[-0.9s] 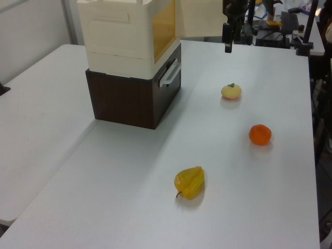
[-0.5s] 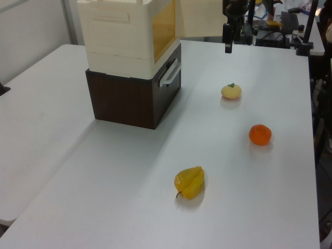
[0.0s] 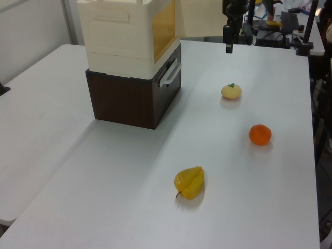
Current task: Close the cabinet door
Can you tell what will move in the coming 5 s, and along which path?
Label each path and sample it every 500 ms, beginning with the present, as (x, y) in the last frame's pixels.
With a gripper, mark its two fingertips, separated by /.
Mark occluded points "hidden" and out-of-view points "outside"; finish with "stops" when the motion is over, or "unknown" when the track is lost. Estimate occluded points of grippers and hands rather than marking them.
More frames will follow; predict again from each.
cream cabinet door: (211, 16) (211, 16) (211, 16) (211, 16) (211, 16) (211, 16) (212, 18) (205, 25) (185, 29) (169, 30) (166, 30)
gripper: (234, 43)/(228, 52) (231, 49)/(231, 49) (229, 37)/(229, 37) outside outside outside outside (204, 5)/(204, 5) (189, 11)/(189, 11) (171, 14)/(171, 14) (168, 13)/(168, 13)

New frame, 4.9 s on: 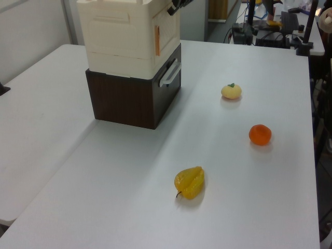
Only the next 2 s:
gripper: (169, 13)/(169, 13) (167, 12)/(167, 12) (177, 31)/(177, 32) (212, 45)/(212, 45) (229, 47)/(228, 48)

